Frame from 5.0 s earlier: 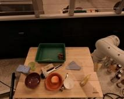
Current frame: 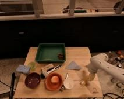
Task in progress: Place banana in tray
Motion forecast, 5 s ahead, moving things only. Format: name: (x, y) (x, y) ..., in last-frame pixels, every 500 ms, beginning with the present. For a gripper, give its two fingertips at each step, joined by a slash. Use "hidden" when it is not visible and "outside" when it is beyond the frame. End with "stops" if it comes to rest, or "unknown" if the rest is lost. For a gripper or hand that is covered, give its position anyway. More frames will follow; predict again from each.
yellow banana: (84, 79) (84, 78) (83, 77) (82, 76) (81, 75) (80, 74) (79, 73) (78, 72) (77, 71) (77, 70) (76, 69)
robot's right gripper: (90, 80)/(85, 68) (91, 81)/(85, 68) (91, 81)/(86, 69) (91, 81)/(86, 69) (91, 80)/(86, 69) (91, 78)/(87, 71) (91, 74)/(90, 73) (90, 70)/(89, 69) (87, 69)/(86, 66) (86, 68)/(84, 63) (81, 63)/(81, 62)

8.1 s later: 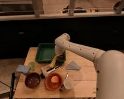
yellow banana: (53, 63) (52, 61) (51, 60) (51, 57) (51, 55) (50, 55) (49, 55) (51, 55) (53, 54) stops
robot's right gripper: (57, 56)/(56, 55) (57, 55)/(56, 54) (56, 53)/(56, 52) (56, 51)/(55, 50) (56, 49)/(55, 48) (55, 50)/(54, 47) (56, 53)/(51, 45) (56, 53)/(51, 43) (55, 51)/(50, 41) (53, 50)/(48, 40) (54, 50)/(49, 40)

